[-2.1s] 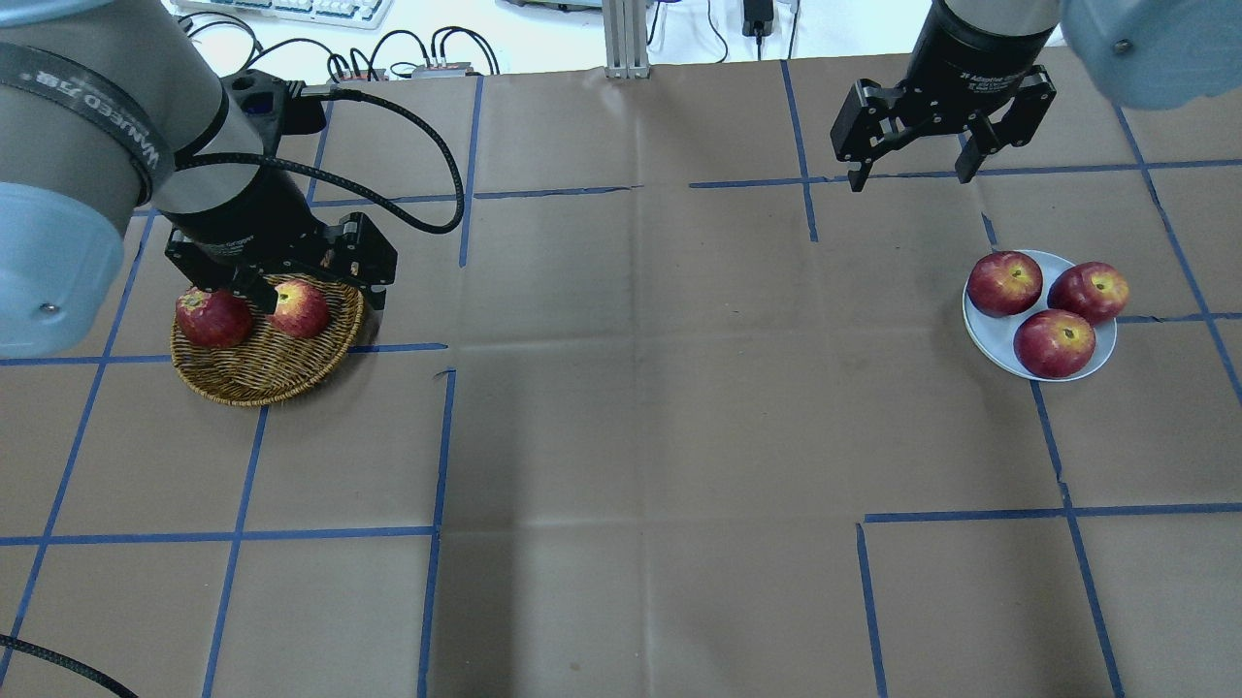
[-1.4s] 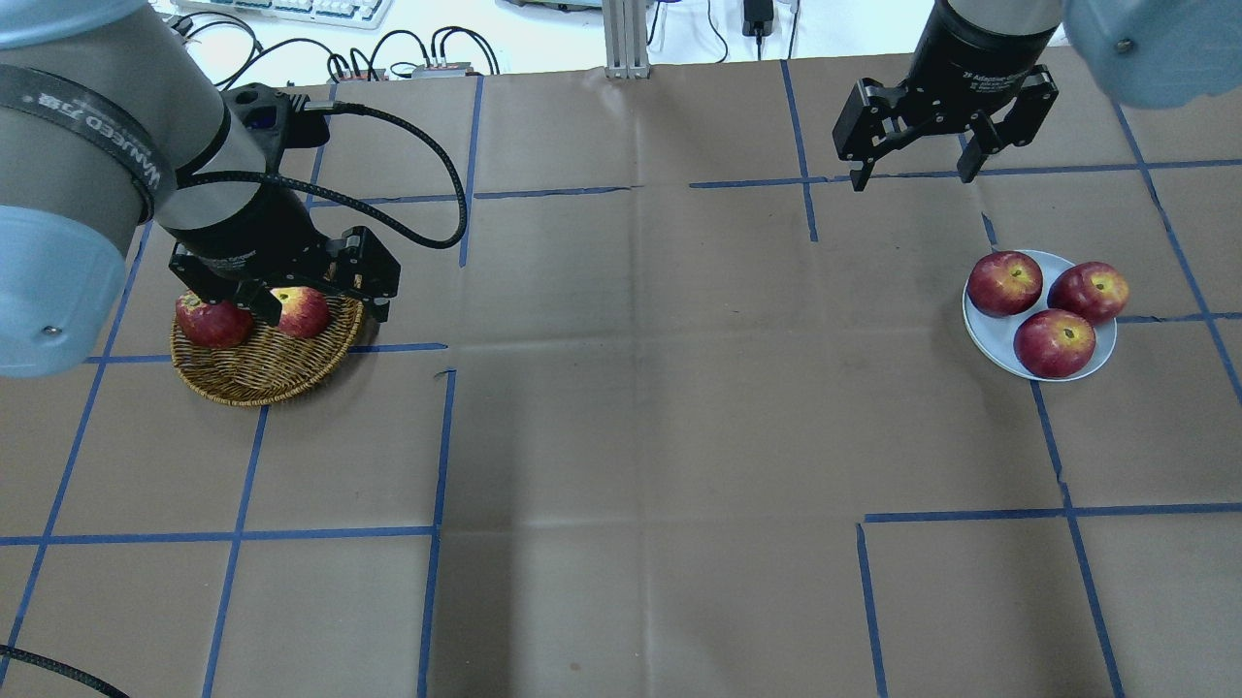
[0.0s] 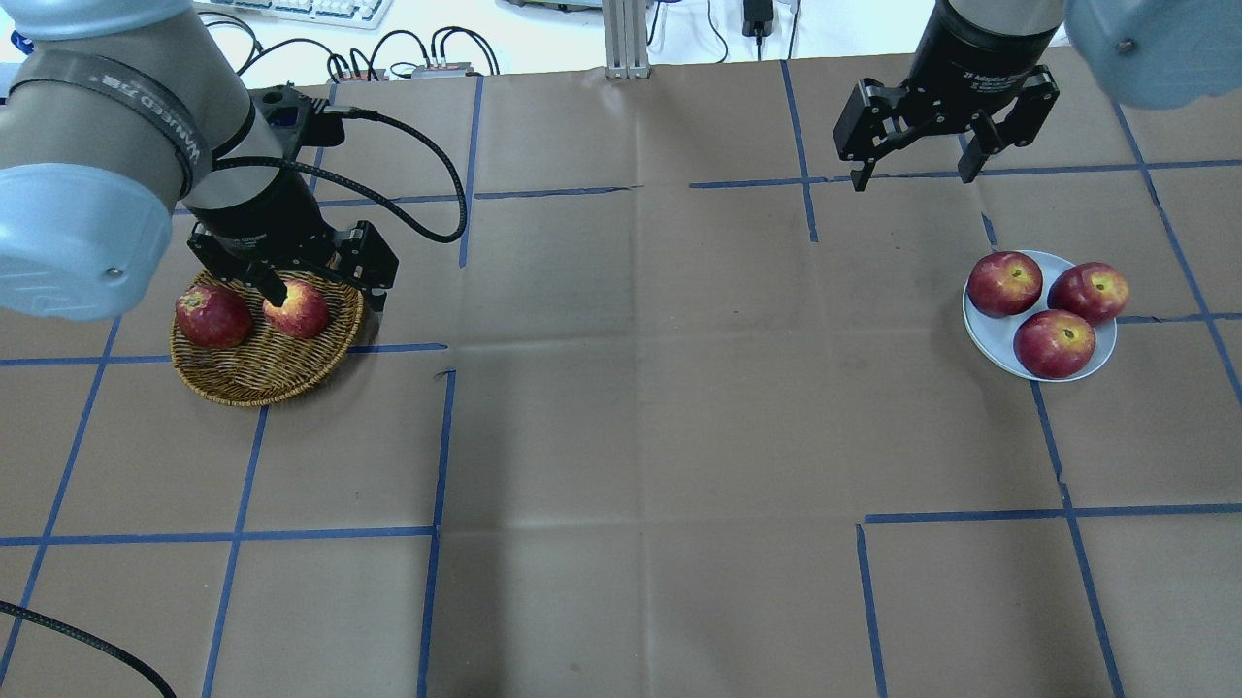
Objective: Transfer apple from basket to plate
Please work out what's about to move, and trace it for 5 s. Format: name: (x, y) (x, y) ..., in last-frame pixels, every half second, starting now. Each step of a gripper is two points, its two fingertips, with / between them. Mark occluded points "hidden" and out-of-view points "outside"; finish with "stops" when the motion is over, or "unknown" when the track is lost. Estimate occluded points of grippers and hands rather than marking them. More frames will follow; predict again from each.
red-yellow apple: (297, 308) (297, 308) (297, 308) (296, 309) (295, 310) (290, 312) (353, 302) (435, 289) (513, 277) (580, 291) (627, 303)
robot's left gripper: (286, 300)/(377, 303) (251, 244)/(326, 262) (229, 253)/(296, 270) (247, 282)/(312, 284) (262, 301)/(324, 301) (275, 299)/(318, 299) (274, 283)/(311, 282) (357, 263)/(395, 257) (501, 272)/(536, 259) (583, 290)/(619, 276) (612, 301)/(650, 284)

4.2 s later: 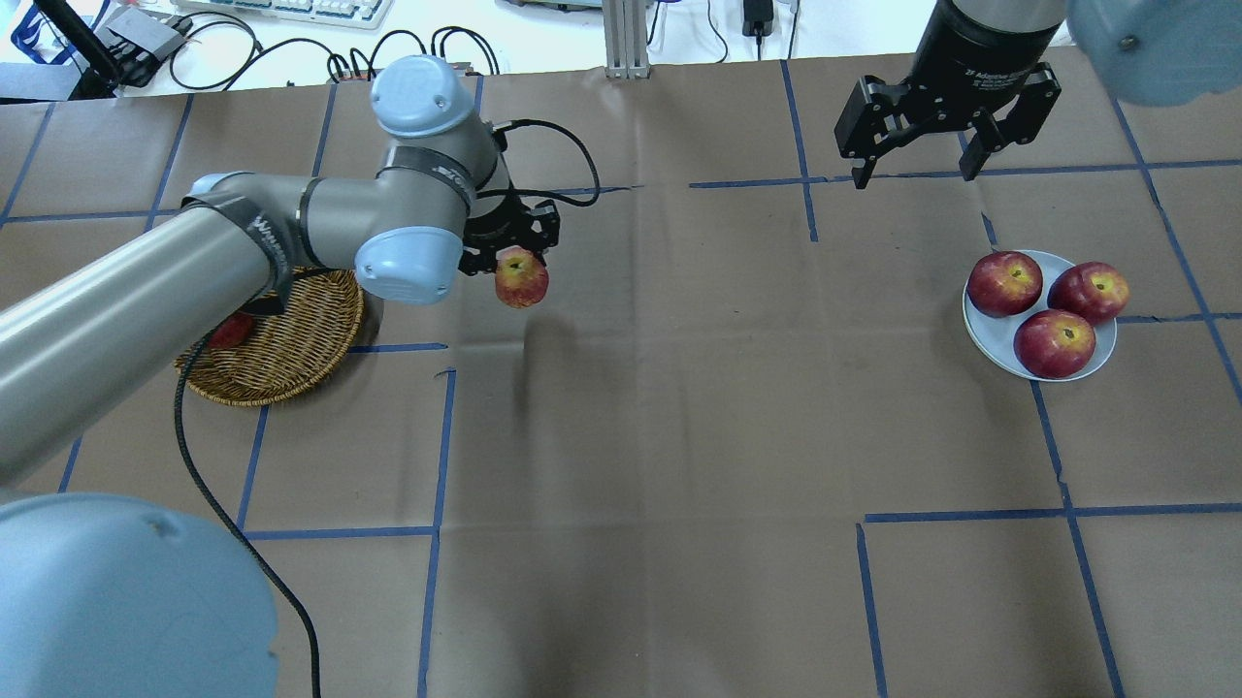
red-yellow apple: (520, 279) (621, 300) (633, 306) stops
robot's left gripper: (552, 280)/(586, 267) (604, 296)/(640, 282) (612, 303)/(653, 285) (593, 273)/(656, 246) (492, 232)/(569, 220) (375, 224)/(464, 220) (309, 225)/(404, 223) (304, 230)/(400, 230) (296, 237)/(393, 237) stops
robot's right gripper: (863, 179)/(962, 172) (863, 179)/(962, 172) (863, 178)/(961, 171) (862, 176)/(961, 169) (860, 166)/(959, 159) (838, 158)/(934, 152) (730, 153)/(819, 147) (619, 201)/(697, 196) (606, 254)/(675, 248) (606, 294)/(671, 289) (607, 321)/(671, 315)

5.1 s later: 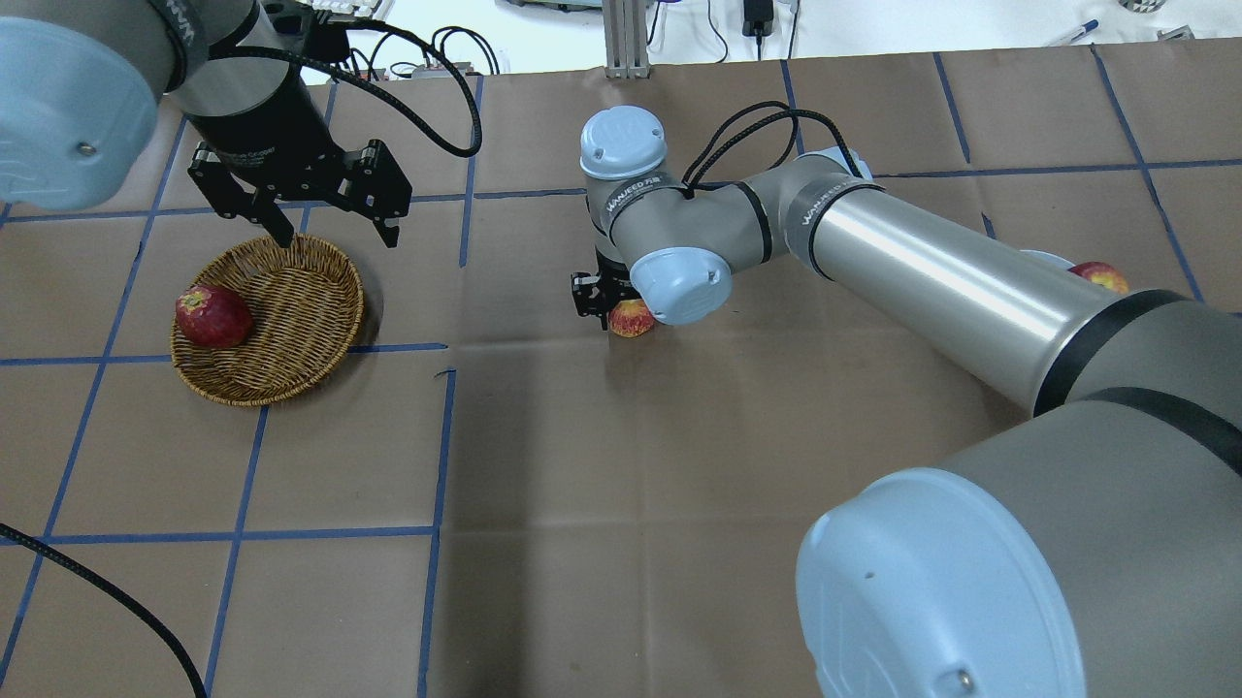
red-yellow apple: (633, 306) (665, 263) (713, 216) (930, 175) (1059, 204) (1074, 228) (1076, 251) (1077, 272) stops
robot's right gripper: (609, 321)/(669, 315) (618, 295)/(657, 292) (693, 226)/(737, 223) (897, 187)/(942, 180) (1045, 218)/(1086, 208) (1073, 267)/(1113, 257) (1062, 283)/(1102, 273) (1058, 285)/(1099, 274) (1056, 275)/(1122, 257) (1069, 206)/(1144, 183) (989, 187)/(1076, 168)

